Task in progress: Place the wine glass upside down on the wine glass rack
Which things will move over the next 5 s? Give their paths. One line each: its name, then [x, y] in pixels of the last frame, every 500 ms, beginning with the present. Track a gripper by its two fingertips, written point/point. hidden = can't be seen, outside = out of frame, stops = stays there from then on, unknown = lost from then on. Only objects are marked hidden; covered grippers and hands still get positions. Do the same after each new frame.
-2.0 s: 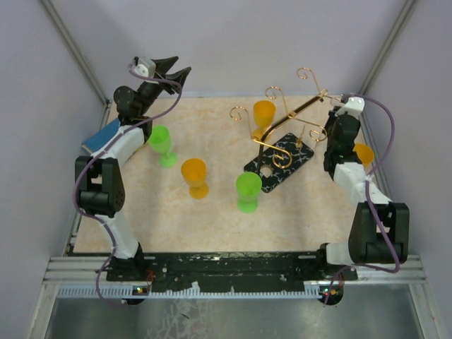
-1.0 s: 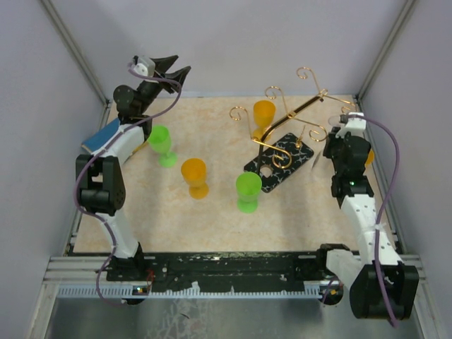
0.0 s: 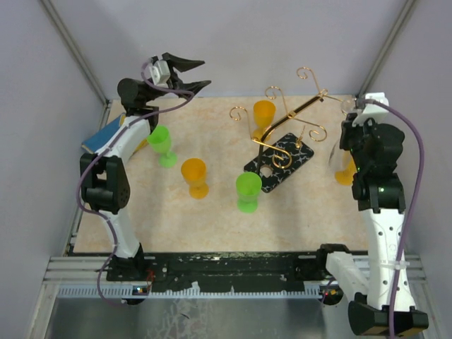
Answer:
clear wine glass: [342, 138] [304, 116] [263, 96] [258, 86] [254, 77] [241, 62] [241, 60] [240, 59] [239, 61] [236, 61] [233, 60]
robot's left gripper: [204, 63]/[210, 80] [205, 68]/[211, 86] [206, 70]/[211, 88] [209, 71]/[214, 89] [216, 74]/[220, 93] [229, 81]/[231, 100] [234, 83]/[236, 103] [230, 77]/[235, 96] [228, 71]/[235, 91] [233, 76]/[239, 97] [234, 77]/[239, 96]
robot's right gripper: [345, 122]/[348, 122] [323, 79]/[326, 78] [255, 84]/[257, 83] [242, 84]/[244, 82] [240, 69]/[242, 67] [229, 52]/[230, 50] [230, 45]/[231, 43] [234, 53]/[236, 52] [230, 52]/[232, 50] [221, 50]/[223, 48] [220, 50]/[222, 48]

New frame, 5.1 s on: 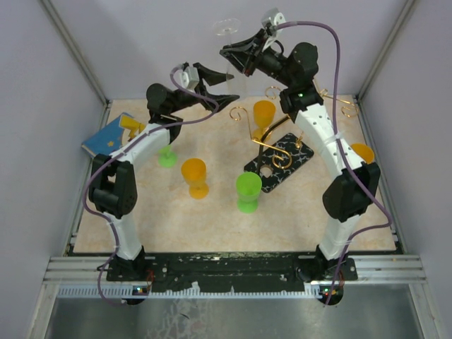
clear wine glass: [232, 60] [232, 60] [232, 60] [232, 62] [251, 73] [282, 91] [313, 116] [309, 144] [306, 168] [314, 170] [328, 172]
robot's left gripper: [235, 78]/[239, 96] [235, 78]/[239, 96] [235, 79]/[240, 96] [236, 79]/[240, 97] [232, 74]/[238, 98] [206, 61]/[217, 85] [204, 55]/[216, 80] [203, 54]/[215, 78] [199, 46]/[214, 70] [198, 44]/[213, 67] [195, 43]/[211, 65]
robot's right gripper: [220, 50]/[221, 48] [220, 51]/[221, 49] [220, 52]/[222, 49] [220, 52]/[222, 50] [230, 56]/[232, 54] [262, 58]/[265, 56] [318, 94]/[321, 93] [308, 130]/[311, 130] [301, 150]/[303, 150] [319, 155]/[322, 155] [331, 159]/[334, 159]

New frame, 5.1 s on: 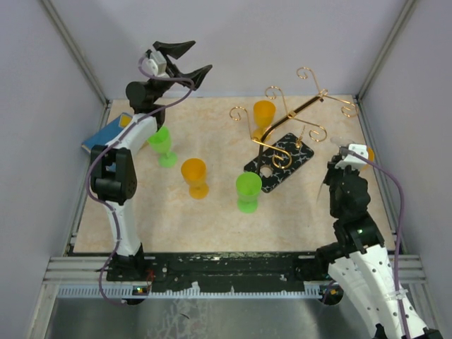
clear wine glass: [332, 172] [334, 160] [336, 148] [330, 144] [327, 141] [325, 144] [322, 149] [324, 146] [327, 144] [328, 141] [330, 138]
robot's left gripper: [194, 42]/[210, 64] [189, 41]/[205, 62] [188, 40]/[204, 61] [186, 38]/[202, 58] [183, 40]/[199, 60] [180, 42]/[197, 61] [180, 41]/[196, 60] [180, 39]/[196, 59] [180, 39]/[196, 59] [181, 42]/[197, 61] [181, 43]/[198, 62]
robot's right gripper: [336, 157]/[339, 157] [336, 147]/[339, 147] [340, 133]/[343, 133] [332, 130]/[335, 130] [329, 128]/[331, 128] [322, 131]/[325, 130] [320, 136]/[323, 135] [323, 140]/[325, 140] [328, 130]/[330, 130] [334, 128]/[337, 128] [335, 128]/[337, 129]

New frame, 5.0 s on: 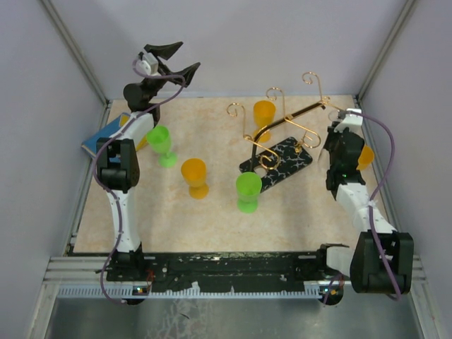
clear wine glass: [330, 138] [331, 135] [331, 132] [331, 131] [332, 134] [339, 133] [350, 130] [353, 105] [328, 70] [301, 48] [269, 47]
robot's left gripper: [181, 43]/[197, 62] [181, 42]/[197, 61] [181, 41]/[197, 60] [181, 41]/[197, 60] [181, 41]/[197, 60] [180, 41]/[197, 59] [184, 42]/[200, 61] [190, 43]/[205, 63] [198, 46]/[210, 67] [207, 44]/[217, 68] [216, 50]/[225, 74]
robot's right gripper: [335, 128]/[337, 129] [337, 124]/[340, 125] [340, 122]/[343, 122] [343, 120]/[345, 121] [341, 121]/[343, 122] [341, 132]/[343, 132] [348, 132]/[351, 132] [364, 90]/[367, 90] [340, 40]/[343, 39] [287, 40]/[289, 38] [249, 38]/[251, 36]

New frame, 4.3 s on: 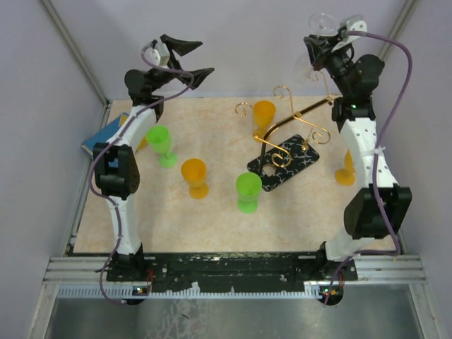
clear wine glass: [313, 48] [282, 47] [251, 47] [238, 52] [225, 58] [225, 58] [225, 58] [220, 56] [215, 59] [211, 64] [212, 64]
robot's left gripper: [202, 44]/[213, 67] [213, 47]/[223, 71] [218, 54]/[227, 77] [222, 60]/[230, 83] [224, 65]/[232, 87] [226, 70]/[231, 84] [226, 69]/[231, 84] [223, 66]/[229, 80] [213, 67]/[219, 80] [214, 77]/[220, 88] [217, 77]/[222, 89]
robot's right gripper: [306, 36]/[308, 35] [264, 38]/[266, 36] [236, 44]/[238, 42] [223, 49]/[225, 47] [214, 55]/[215, 53] [214, 55]/[215, 53] [216, 60]/[220, 54] [219, 65]/[227, 55] [231, 67]/[244, 55] [232, 60]/[245, 49] [222, 69]/[233, 59]

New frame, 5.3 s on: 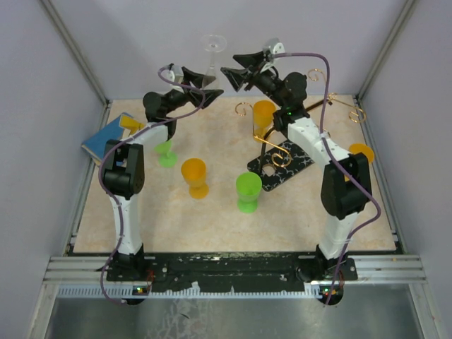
clear wine glass: [213, 65] [214, 65] [215, 66] [216, 67] [217, 68] [217, 70] [217, 70] [217, 70] [217, 72] [217, 77] [217, 79]
robot's left gripper: [218, 78]/[223, 90] [218, 78]/[223, 90] [220, 79]/[225, 91] [220, 79]/[225, 92] [221, 81]/[226, 93] stops
robot's right gripper: [221, 68]/[232, 57] [227, 65]/[240, 51] [222, 67]/[233, 52] [227, 62]/[236, 50] [223, 57]/[231, 45] [220, 52]/[227, 41] [218, 60]/[224, 47] [219, 59]/[223, 51] [221, 56]/[222, 53] [223, 66]/[223, 64] [223, 68]/[223, 67]

